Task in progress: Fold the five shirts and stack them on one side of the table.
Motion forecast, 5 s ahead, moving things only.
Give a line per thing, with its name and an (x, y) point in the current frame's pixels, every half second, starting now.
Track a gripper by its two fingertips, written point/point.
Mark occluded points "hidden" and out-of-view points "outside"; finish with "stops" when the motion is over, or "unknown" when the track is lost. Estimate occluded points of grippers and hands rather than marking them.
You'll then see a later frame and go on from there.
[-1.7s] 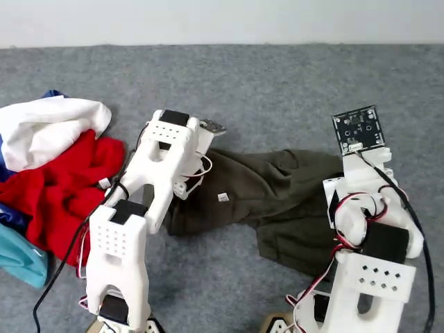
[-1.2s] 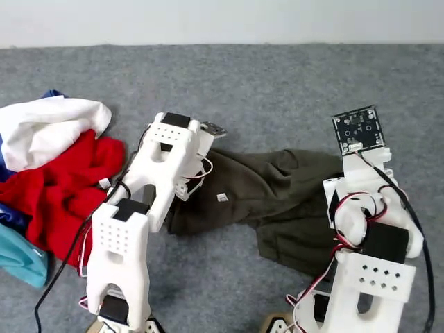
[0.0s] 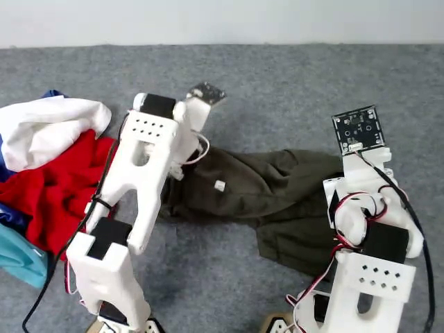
dark olive T-shirt: (264, 201) (263, 201) (256, 207) (255, 210) stops
left gripper: (166, 183)/(163, 180) (155, 169)/(151, 166) (143, 165)/(126, 154) (154, 196)/(132, 179) (161, 223)/(145, 206) (170, 235)/(157, 217) (171, 234)/(157, 217) (171, 231)/(157, 214) (171, 230)/(157, 214) (171, 234)/(157, 217) (171, 234)/(158, 218)

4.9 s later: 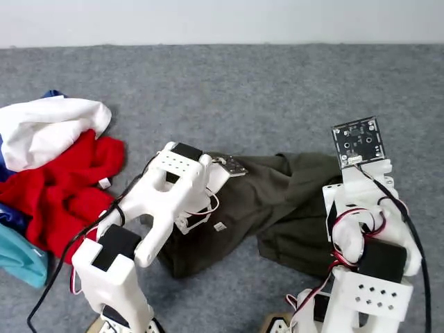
dark olive T-shirt: (255, 211) (255, 211) (255, 211) (256, 210) (258, 209) (262, 205) (264, 202) (262, 195) (259, 184) (256, 174) (244, 157)
left gripper: (171, 234)/(157, 217) (170, 235)/(159, 221) (168, 234)/(162, 226) (170, 229)/(167, 225) (176, 221)/(173, 218) (171, 196)/(168, 193) (148, 168)/(144, 165) (127, 150)/(122, 146) (102, 128)/(97, 125) (78, 107)/(72, 104) (78, 83)/(72, 82)
right gripper: (348, 192)/(343, 194) (348, 192)/(343, 194) (348, 192)/(343, 194) (348, 192)/(343, 194) (348, 192)/(343, 194) (348, 192)/(343, 194) (351, 186)/(346, 187) (363, 165)/(358, 166) (382, 137)/(377, 139) (401, 110)/(395, 111) (385, 73)/(379, 74)

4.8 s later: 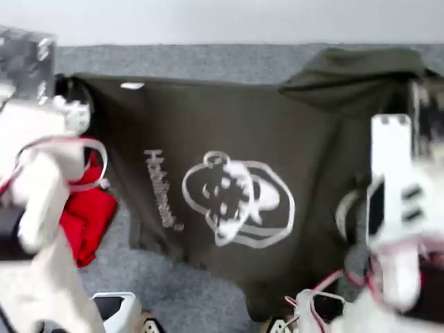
dark olive T-shirt: (254, 167) (233, 149) (229, 158) (229, 174) (231, 192) (232, 204) (232, 206) stops
left gripper: (63, 94)/(57, 92) (97, 74)/(92, 72) (115, 84)/(111, 83) (113, 115)/(109, 113) (113, 143)/(109, 141) (114, 170)/(110, 168) (116, 190)/(113, 188) (118, 202)/(114, 200) (119, 210)/(116, 208) (120, 212)/(116, 210) (120, 215)/(116, 211)
right gripper: (412, 94)/(406, 95) (351, 53)/(346, 55) (324, 66)/(320, 68) (321, 107)/(316, 109) (321, 160)/(316, 162) (319, 206)/(316, 208) (317, 228)/(314, 231) (317, 232)/(314, 235) (317, 237)/(313, 240) (316, 243)/(313, 246) (319, 246)/(311, 251)

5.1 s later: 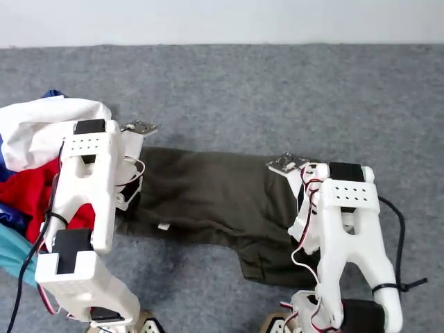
dark olive T-shirt: (232, 208) (232, 208) (232, 208) (232, 208) (232, 208) (237, 207) (245, 206) (251, 205) stops
left gripper: (120, 215)/(116, 212) (119, 222)/(105, 210) (108, 223)/(91, 209) (106, 223)/(89, 209) (108, 227)/(90, 212) (109, 229)/(92, 215) (110, 230)/(92, 215) (108, 222)/(90, 207) (139, 207)/(121, 194) (170, 223)/(152, 209) (170, 224)/(153, 210)
right gripper: (319, 246)/(310, 253) (325, 228)/(311, 237) (324, 196)/(307, 201) (319, 187)/(302, 193) (317, 186)/(302, 192) (327, 186)/(314, 191) (344, 186)/(332, 191) (361, 181)/(348, 185) (351, 212)/(334, 217) (333, 255)/(314, 266) (335, 260)/(316, 268)

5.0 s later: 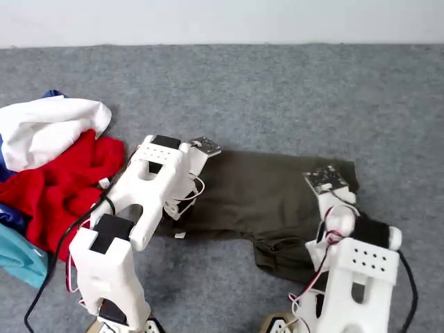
right gripper: (335, 260)/(316, 268) (334, 261)/(317, 268) (332, 262)/(319, 267) (328, 263)/(322, 266) (328, 257)/(324, 259) (331, 247)/(327, 249) (333, 236)/(329, 237) (331, 222)/(324, 224) (328, 209)/(320, 211) (334, 206)/(319, 210) (337, 244)/(320, 251)

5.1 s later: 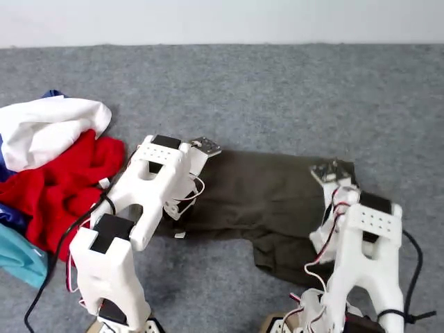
dark olive T-shirt: (251, 205) (251, 205) (250, 204) (249, 202) (249, 201) (249, 201) (249, 201) (248, 200) (245, 197) stops
right gripper: (338, 253)/(321, 262) (329, 270)/(319, 276) (330, 259)/(326, 262) (331, 244)/(322, 249) (338, 253)/(323, 260) (341, 261)/(328, 268) (333, 264)/(325, 268) (319, 250)/(314, 253) (319, 221)/(315, 223) (328, 206)/(324, 206) (341, 199)/(336, 199)

